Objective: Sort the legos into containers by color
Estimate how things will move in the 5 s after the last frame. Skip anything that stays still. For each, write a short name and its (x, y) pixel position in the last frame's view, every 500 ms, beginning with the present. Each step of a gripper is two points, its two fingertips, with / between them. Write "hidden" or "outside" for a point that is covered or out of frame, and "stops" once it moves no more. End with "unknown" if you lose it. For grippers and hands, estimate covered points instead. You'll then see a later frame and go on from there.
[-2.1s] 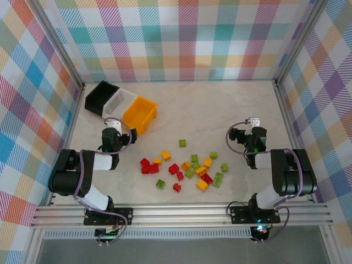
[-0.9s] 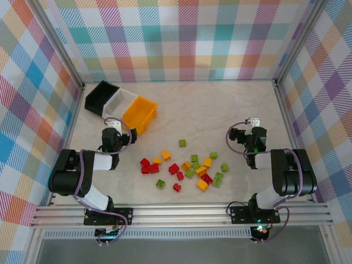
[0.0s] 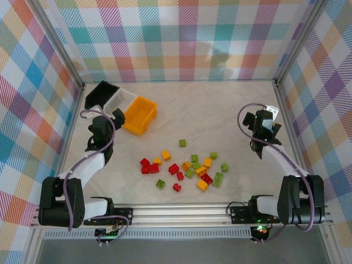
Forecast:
black bin: (101, 98) (101, 98) (101, 98) (111, 106) (121, 114) (125, 116) (126, 117) (135, 115) (146, 118) (152, 123) (152, 125)
white bin: (120, 106) (120, 106) (120, 106) (132, 111) (145, 116) (150, 118) (151, 118) (159, 117) (170, 119) (177, 123) (177, 125)
orange bin: (139, 115) (139, 115) (139, 115) (154, 116) (169, 118) (174, 119) (174, 119) (183, 118) (195, 120) (202, 123) (202, 125)
robot's left gripper: (98, 121)/(115, 111) (107, 119)/(120, 107) (136, 114)/(152, 111) (144, 120)/(158, 119) (175, 118)/(187, 117) (165, 111)/(183, 107) (130, 131)/(149, 125) (126, 132)/(145, 125) (125, 134)/(143, 127) stops
robot's right gripper: (252, 115)/(271, 123) (252, 123)/(266, 136) (230, 124)/(247, 132) (229, 126)/(246, 134) (225, 126)/(243, 133) (201, 120)/(216, 124) (180, 116)/(191, 117) (190, 118)/(193, 118) (206, 117)/(208, 117) (211, 124)/(213, 124) (207, 124)/(217, 124)

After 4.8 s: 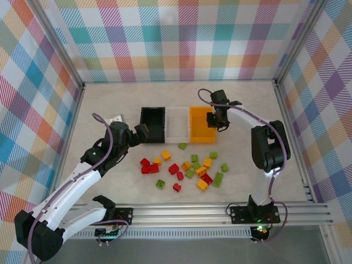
green square lego: (213, 156) (213, 156) (213, 156) (213, 156) hidden hidden (205, 128) hidden hidden hidden hidden
robot's left gripper: (123, 135)/(142, 128) (125, 136)/(143, 129) (127, 142)/(145, 134) (127, 142)/(145, 135) (127, 143)/(145, 136) (124, 150)/(141, 142) (124, 153)/(142, 145) (128, 155)/(144, 149) (137, 161)/(150, 158) (140, 162)/(149, 160) (139, 161)/(146, 160)
robot's right gripper: (211, 124)/(213, 124) (208, 123)/(222, 124) (207, 150)/(220, 151) (209, 153)/(217, 154) (206, 139)/(212, 139) (199, 119)/(204, 119) (196, 117)/(208, 118) (191, 135)/(204, 134) (194, 144)/(206, 144) (195, 144)/(207, 143) (196, 142)/(208, 142)

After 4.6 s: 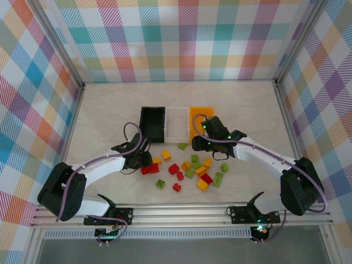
red square lego: hidden hidden hidden (150, 125) (156, 127) stops
orange square lego: (207, 162) (207, 162) (207, 162) (207, 162) (207, 162) (207, 162) (207, 163) (199, 153) (189, 139) (178, 125) (175, 120)
robot's left gripper: (141, 162)/(148, 160) (138, 162)/(145, 160) (139, 137)/(146, 134) (143, 120)/(150, 118) (141, 119)/(155, 114) (139, 132)/(157, 125) (133, 146)/(150, 138) (133, 146)/(150, 138) (129, 150)/(147, 142) stops
robot's right gripper: (195, 144)/(207, 143) (196, 142)/(208, 142) (196, 142)/(209, 142) (198, 143)/(210, 143) (197, 146)/(210, 146) (204, 157)/(216, 159) (204, 161)/(215, 163) (204, 157)/(210, 158) (178, 123)/(184, 123) (174, 118)/(184, 117) (178, 119)/(190, 118)

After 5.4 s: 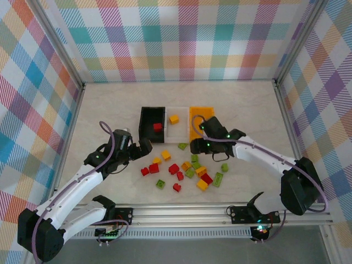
green square lego: (194, 158) (194, 158) hidden hidden hidden (195, 125) hidden hidden (195, 125) stops
robot's left gripper: (131, 153)/(148, 145) (132, 154)/(149, 146) (131, 156)/(148, 148) (131, 155)/(148, 148) (131, 157)/(148, 150) (134, 163)/(150, 158) (138, 171)/(150, 168) (137, 173)/(147, 171) (140, 167)/(146, 165) (146, 123)/(152, 121) (145, 120)/(158, 116)
robot's right gripper: (193, 148)/(206, 147) (189, 156)/(202, 155) (192, 157)/(199, 156) (196, 135)/(202, 135) (198, 119)/(206, 119) (196, 119)/(208, 119) (197, 126)/(209, 126) (197, 125)/(209, 126) (197, 127)/(209, 127) (200, 133)/(212, 134) (200, 134)/(213, 135)

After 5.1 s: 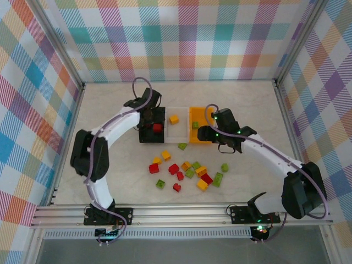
red square lego: (154, 168) (154, 168) (154, 167) (153, 164) hidden (149, 128) hidden (150, 131) stops
green square lego: (224, 167) (224, 167) (224, 167) (224, 167) (224, 167) (224, 167) (224, 167) (224, 167) (223, 164) hidden (202, 125)
robot's left gripper: (144, 122)/(159, 117) (143, 161)/(162, 158) (148, 168)/(160, 166) (149, 163)/(156, 162) (145, 122)/(152, 120) (144, 122)/(157, 118) (145, 125)/(163, 119) (139, 149)/(156, 142) (135, 148)/(152, 140) (132, 159)/(149, 151) (140, 169)/(157, 165)
robot's right gripper: (200, 134)/(213, 135) (201, 139)/(213, 140) (200, 138)/(213, 140) (201, 138)/(213, 140) (201, 138)/(213, 139) (202, 139)/(215, 141) (209, 148)/(222, 150) (220, 165)/(230, 167) (220, 162)/(224, 163) (201, 123)/(205, 123) (196, 119)/(208, 121)

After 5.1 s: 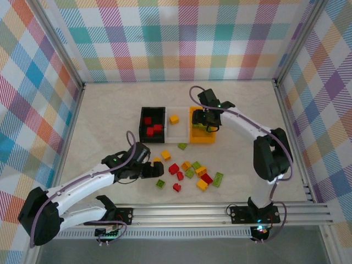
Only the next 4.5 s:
green square lego: (160, 184) hidden hidden hidden hidden (197, 134) stops
long green lego: (218, 179) (218, 179) (218, 179) (218, 179) (218, 179) (218, 179) (218, 180) (216, 169) (209, 140) (202, 121)
robot's left gripper: (143, 172)/(160, 171) (150, 183)/(164, 186) (156, 180)/(163, 182) (184, 129)/(191, 129) (197, 118)/(207, 118) (182, 122)/(201, 123) (156, 149)/(174, 148) (149, 152)/(168, 151) (146, 155)/(165, 154) (142, 160)/(161, 158)
robot's right gripper: (197, 120)/(210, 121) (200, 127)/(213, 129) (205, 127)/(218, 129) (212, 140)/(225, 142) (214, 143)/(228, 146) (215, 153)/(227, 156) (215, 172)/(226, 175) (218, 177)/(225, 179) (210, 141)/(216, 142) (199, 114)/(208, 114)

